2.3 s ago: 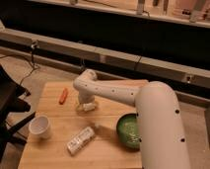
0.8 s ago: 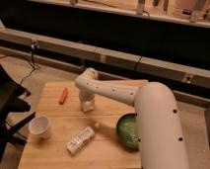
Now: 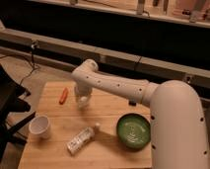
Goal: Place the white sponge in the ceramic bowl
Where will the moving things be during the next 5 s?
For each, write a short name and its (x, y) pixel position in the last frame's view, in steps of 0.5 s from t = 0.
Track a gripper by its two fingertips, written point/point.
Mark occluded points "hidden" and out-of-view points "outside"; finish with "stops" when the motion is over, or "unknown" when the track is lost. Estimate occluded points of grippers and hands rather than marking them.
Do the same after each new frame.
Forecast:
white sponge: (83, 102) (85, 102) (86, 101) (86, 99) (90, 96) (94, 93) (97, 92) (99, 93) (101, 94) (103, 95) (105, 95)
robot's right gripper: (87, 99)/(81, 101) (87, 101)/(85, 101) (86, 97)/(84, 97) (87, 98)/(85, 98) (90, 94)/(88, 95) (95, 91)/(93, 91) (98, 89)/(96, 89) (101, 90)/(99, 90) (102, 90)/(100, 90) (104, 91)/(102, 91) (106, 92)/(104, 92)

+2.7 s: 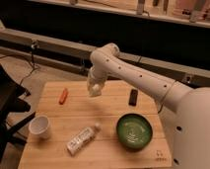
white sponge: (95, 91) (98, 92) (100, 93) (102, 94) (104, 95) (106, 96) (108, 97) (110, 98) (112, 99) (114, 100) (116, 101)
robot's right gripper: (96, 90)/(94, 90) (99, 90)/(97, 90) (101, 90)/(99, 90) (103, 90)/(101, 90) (105, 92)/(103, 92) (107, 93)/(105, 93) (109, 95)/(107, 94) (111, 96)/(109, 96) (113, 98)/(111, 98) (114, 99)/(112, 99) (117, 101)/(115, 101)

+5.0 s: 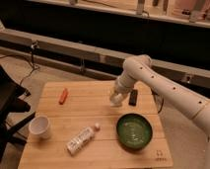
white sponge: (116, 101) (117, 102) (118, 103) (119, 104) (120, 105) (121, 107) (122, 108) (123, 109) (124, 110) (125, 112) (126, 113)
robot's right gripper: (117, 101)/(115, 101) (119, 102)/(117, 102) (119, 103)/(117, 103) (121, 104)/(119, 104) (123, 105)/(121, 105) (125, 107)/(123, 106) (129, 109)/(120, 107) (130, 110)/(122, 108) (131, 111)/(123, 109) (134, 113)/(121, 110) (135, 114)/(121, 111)

